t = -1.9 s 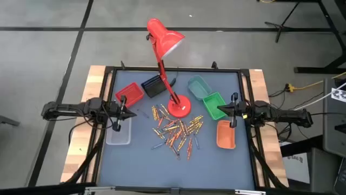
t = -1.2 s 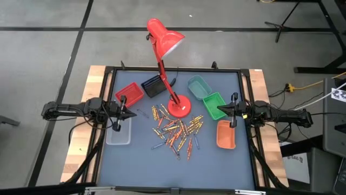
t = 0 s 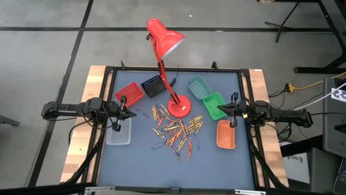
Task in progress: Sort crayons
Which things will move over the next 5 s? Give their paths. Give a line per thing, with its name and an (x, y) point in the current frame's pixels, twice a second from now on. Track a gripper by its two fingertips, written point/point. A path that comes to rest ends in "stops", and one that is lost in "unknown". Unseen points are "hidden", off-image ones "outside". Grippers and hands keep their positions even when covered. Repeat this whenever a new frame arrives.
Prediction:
robot's right gripper: (217, 107)/(217, 107) (219, 108)/(219, 105) (219, 108)/(218, 103) (200, 112)/(201, 108) (192, 116)/(194, 111) (192, 117)/(194, 113) stops

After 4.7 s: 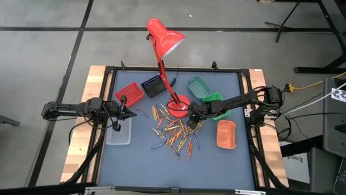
gray crayon: hidden hidden hidden hidden (194, 113) (195, 106) (196, 98) (198, 90) stops
robot's left gripper: (137, 115)/(137, 115) (137, 115)/(137, 115) (137, 115)/(137, 115) (137, 115)/(137, 115) (137, 115)/(137, 115) (137, 115)/(137, 115) (137, 115)/(137, 115) (137, 115)/(137, 115) (134, 112)/(134, 112) (130, 108)/(130, 109) (146, 106)/(145, 110)
robot's right gripper: (191, 118)/(194, 115) (192, 117)/(193, 115) (192, 117)/(193, 116) (192, 119)/(192, 119) (191, 116)/(191, 116) (191, 96)/(191, 96) (193, 82)/(193, 82) (194, 80)/(194, 80) stops

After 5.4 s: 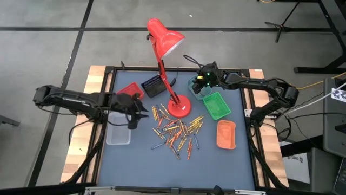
blue-gray crayon: (143, 113) hidden hidden hidden hidden hidden hidden hidden (129, 93) stops
robot's left gripper: (149, 113)/(149, 117) (148, 112)/(148, 115) (147, 114)/(146, 117) (146, 116)/(145, 119) (147, 117)/(147, 117) (160, 110)/(160, 110) (151, 97)/(151, 97) (136, 93)/(136, 93) (133, 92)/(133, 92) (135, 90)/(137, 92) (147, 95)/(148, 97)

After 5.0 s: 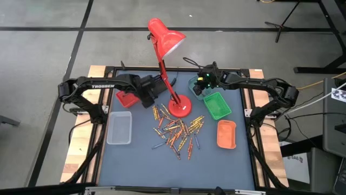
robot's left gripper: (147, 95)/(148, 97) (155, 116)/(156, 119) (157, 133)/(157, 136) (160, 146)/(160, 149) (160, 144)/(160, 147) (159, 144)/(159, 145) (159, 144)/(159, 144) (158, 144)/(158, 144) (158, 146)/(158, 146) (159, 135)/(159, 135) (147, 104)/(147, 104)
robot's right gripper: (195, 84)/(197, 81) (195, 84)/(197, 81) (195, 84)/(197, 81) (195, 84)/(197, 81) (195, 84)/(197, 81) (195, 85)/(197, 83) (190, 94)/(192, 91) (187, 114)/(188, 110) (188, 126)/(189, 122) stops

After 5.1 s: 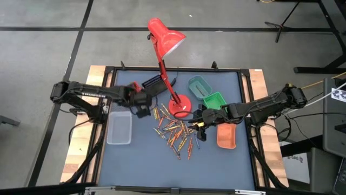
robot's left gripper: (142, 99)/(142, 99) (135, 88)/(136, 89) (134, 87)/(135, 89) (136, 88)/(138, 90) stops

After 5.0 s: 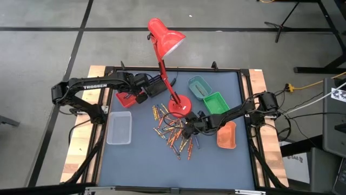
robot's left gripper: (137, 87)/(138, 89) (137, 87)/(138, 89) (140, 88)/(141, 90) (146, 92)/(147, 94) (149, 101)/(151, 103) (152, 110)/(154, 111) (153, 112)/(155, 114) (155, 113)/(157, 114) (155, 114)/(157, 116) (157, 116)/(159, 118) (157, 117)/(158, 117)
robot's right gripper: (186, 124)/(186, 123) (185, 119)/(186, 119) (191, 97)/(192, 96) (200, 81)/(200, 80) (201, 79)/(201, 78) (200, 79)/(202, 78) (199, 81)/(202, 79) stops

